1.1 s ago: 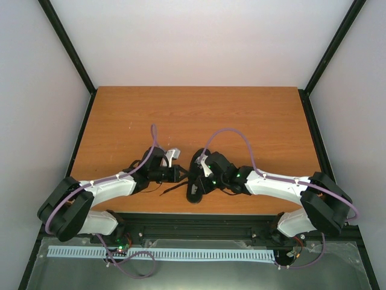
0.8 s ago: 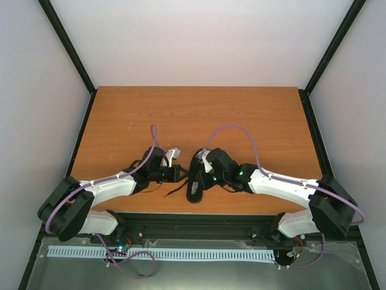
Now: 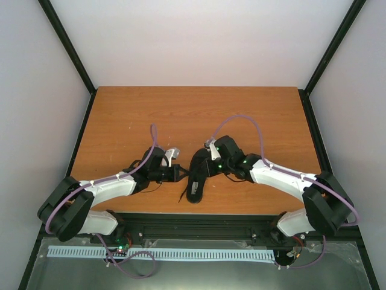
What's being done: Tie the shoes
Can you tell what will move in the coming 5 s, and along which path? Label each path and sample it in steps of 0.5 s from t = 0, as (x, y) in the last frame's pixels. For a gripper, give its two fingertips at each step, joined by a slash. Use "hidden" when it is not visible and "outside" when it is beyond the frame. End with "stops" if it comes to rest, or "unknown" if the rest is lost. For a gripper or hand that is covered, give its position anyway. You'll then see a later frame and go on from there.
robot's left gripper: (187, 173)/(188, 173) (183, 174)/(184, 174) (178, 174)/(178, 174) (178, 175)/(178, 175) (181, 176)/(181, 176) (181, 176)/(182, 176) (182, 176)/(182, 176) (177, 173)/(184, 173) (178, 170)/(186, 169) (182, 168)/(190, 166) (190, 163)/(196, 161)
robot's right gripper: (200, 166)/(201, 166) (204, 165)/(204, 165) (205, 166)/(206, 166) (205, 164)/(205, 164) (199, 158)/(209, 156) (199, 169)/(205, 168) (199, 170)/(202, 170) (201, 170)/(202, 170) (207, 176)/(207, 176) (210, 180)/(210, 180) (211, 182)/(211, 182)

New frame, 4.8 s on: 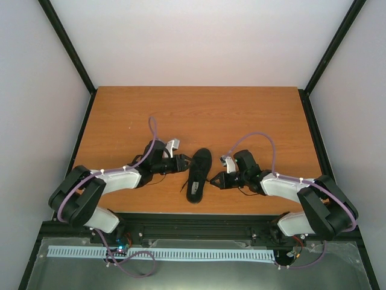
robot's left gripper: (188, 163)/(194, 161) (192, 164)/(196, 163) (194, 164)/(198, 162) (196, 163)/(196, 163) (196, 163)/(196, 163) (196, 163)/(196, 163) (191, 164)/(192, 164) (185, 168)/(185, 168) (181, 168)/(181, 168) (175, 154)/(191, 152) (123, 131)/(137, 122)
robot's right gripper: (211, 182)/(211, 182) (211, 182)/(211, 182) (212, 183)/(212, 183) (208, 175)/(219, 176) (204, 159)/(211, 162) (202, 165)/(205, 166) (211, 160)/(212, 160) (216, 162)/(216, 162) (216, 162)/(216, 162) (208, 149)/(227, 150) (255, 126)/(274, 132)

